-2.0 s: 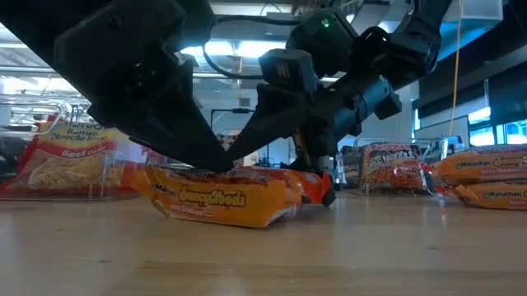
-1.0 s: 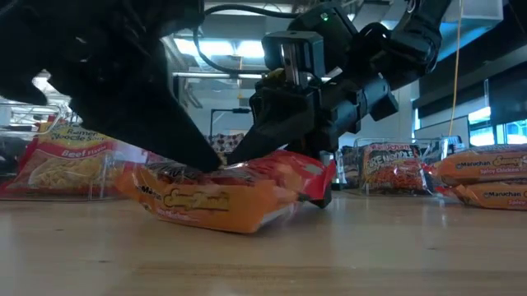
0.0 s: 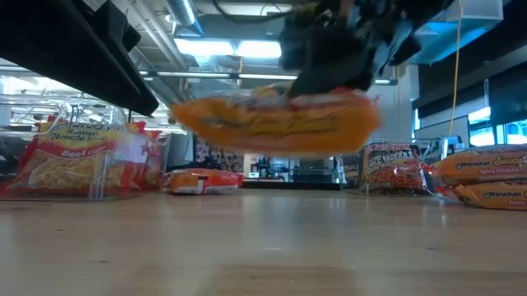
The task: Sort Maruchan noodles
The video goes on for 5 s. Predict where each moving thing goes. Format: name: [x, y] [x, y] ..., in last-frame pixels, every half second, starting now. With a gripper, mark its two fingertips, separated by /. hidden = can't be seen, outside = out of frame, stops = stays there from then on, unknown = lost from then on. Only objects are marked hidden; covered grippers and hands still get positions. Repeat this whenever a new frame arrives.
orange Saucy Noods packet: [276, 122] [396, 50] [472, 17] hidden hidden hidden hidden hidden hidden hidden hidden
orange Saucy Noods packet: [489, 164] [489, 164] [489, 164] [489, 164] [489, 164] [489, 164] [489, 164] [489, 164] [489, 164] [489, 164] [466, 168]
robot's left gripper: [153, 110]/[136, 104] [158, 108]/[141, 101] [164, 104]/[150, 97] [202, 92]/[197, 80] [225, 95]/[225, 84] [234, 100]/[237, 91] [234, 100]/[237, 91] [234, 101]/[237, 91] [234, 101]/[237, 92] [233, 102]/[236, 92] [186, 128]/[177, 118]
robot's right gripper: [287, 101]/[287, 117] [379, 32]/[374, 50] outside outside outside outside outside outside outside outside [496, 85]/[479, 88]

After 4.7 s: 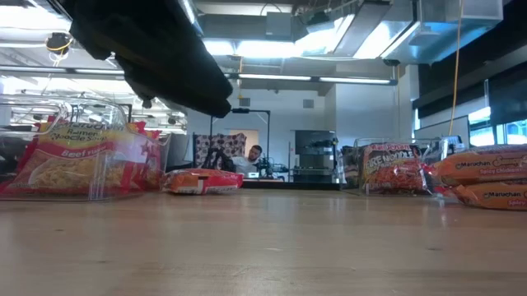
orange Saucy Noods packet: [489, 164] [450, 171] [411, 177] [372, 183] [372, 183] [371, 188] [369, 193] [371, 194] [374, 194] [385, 194] [398, 195]
orange Saucy Noods packet: [497, 195] [493, 195] [489, 195] [484, 195] [484, 195] [482, 196] stops
robot's left gripper: [227, 111]/[227, 98] [158, 130]/[141, 120] [164, 121]/[150, 112] [184, 114]/[176, 105] [298, 86]/[310, 69] [327, 168]/[342, 163] [282, 183]/[295, 181] [308, 127]/[321, 119] [327, 168]/[341, 164] [318, 218]/[332, 219] [321, 220]/[335, 221]
robot's right gripper: outside [469, 105]/[463, 107] [498, 152]/[491, 150] [375, 130]/[375, 146] [358, 140]/[362, 144] [368, 176]/[371, 174] [388, 149]/[383, 161] [371, 141]/[370, 158] [374, 156]/[375, 185] [378, 163]/[375, 203] [409, 170]/[406, 213]

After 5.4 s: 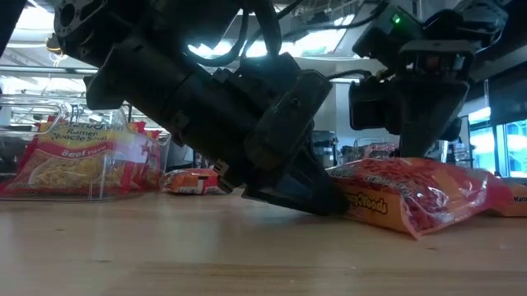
orange Saucy Noods packet: [408, 195] [384, 184] [386, 177] [383, 159] [394, 116] [478, 1] hidden hidden hidden hidden hidden
robot's left gripper: [329, 213]/[344, 213] [330, 212]/[345, 211] [330, 209]/[345, 209] [323, 190]/[337, 188] [276, 163]/[282, 159] [269, 160]/[273, 154] [268, 161]/[273, 153] [272, 163]/[278, 156] [271, 169]/[276, 161] stops
robot's right gripper: [404, 163]/[397, 209] [355, 129]/[353, 181] [354, 139]/[352, 168] [346, 137]/[345, 147] [373, 90]/[371, 96] outside outside outside outside outside outside

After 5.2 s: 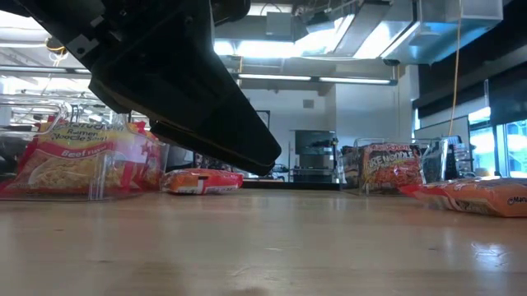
orange Saucy Noods packet: [479, 197] [479, 197] [479, 197] [479, 197] [479, 197] [475, 197] [439, 196] [357, 196] [357, 197] [356, 199] [361, 199]
robot's left gripper: [271, 169]/[276, 161] [271, 169]/[275, 161] [270, 170]/[275, 162] [267, 169]/[270, 161] [255, 167]/[255, 158] [256, 167]/[257, 158] [256, 167]/[256, 158] [258, 165]/[259, 156] [324, 133]/[339, 119] [285, 193]/[297, 191] [291, 108]/[303, 96]
robot's right gripper: outside outside outside [491, 67]/[469, 71] [522, 168]/[503, 167] [499, 174]/[487, 173] [433, 185]/[429, 186] [340, 171]/[341, 180] [340, 137]/[342, 137] [385, 176]/[380, 179] [398, 92]/[390, 108]

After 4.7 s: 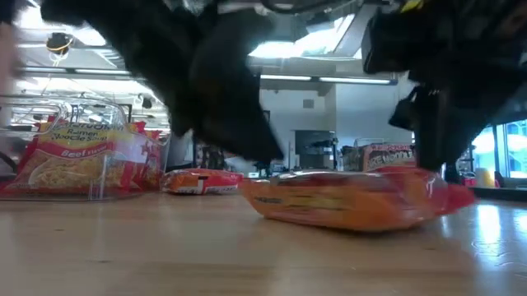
orange Saucy Noods packet: [356, 200] [364, 199] [366, 201] [379, 189] [373, 166] [377, 124] hidden hidden hidden hidden hidden
robot's left gripper: [270, 168]/[281, 166] [302, 121]/[315, 109] [295, 191]/[308, 190] [292, 214]/[305, 217] [300, 209]/[313, 210] [260, 181]/[263, 179] [252, 171]/[251, 165] stops
robot's right gripper: [431, 164]/[418, 173] [374, 117]/[372, 134] [378, 169]/[388, 206] [339, 155]/[353, 212] [318, 150]/[326, 183] [330, 85]/[328, 110] outside/[430, 5] outside outside outside outside

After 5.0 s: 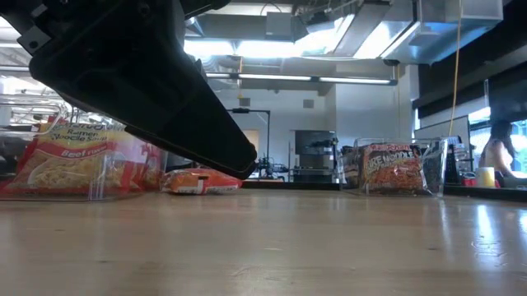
orange Saucy Noods packet: [203, 181] [203, 181] [203, 181] [203, 181] [203, 181] [203, 181] [219, 184] [225, 193] [233, 197] [237, 200] [238, 201]
robot's left gripper: [252, 173]/[251, 167] [252, 173]/[251, 167] [254, 173]/[254, 167] [207, 57]/[201, 35] [133, 58]/[129, 52] [131, 91]/[129, 83] [136, 83]/[134, 73] [141, 70]/[141, 56] [173, 44]/[172, 21] [214, 106]/[218, 82] [210, 217]/[218, 215]
robot's right gripper: outside outside outside outside/[423, 15] [229, 97]/[234, 102] [194, 155]/[194, 155] [217, 173]/[218, 173] [234, 166]/[234, 166] [282, 82]/[282, 83] [275, 112]/[276, 125] [260, 142]/[269, 182]

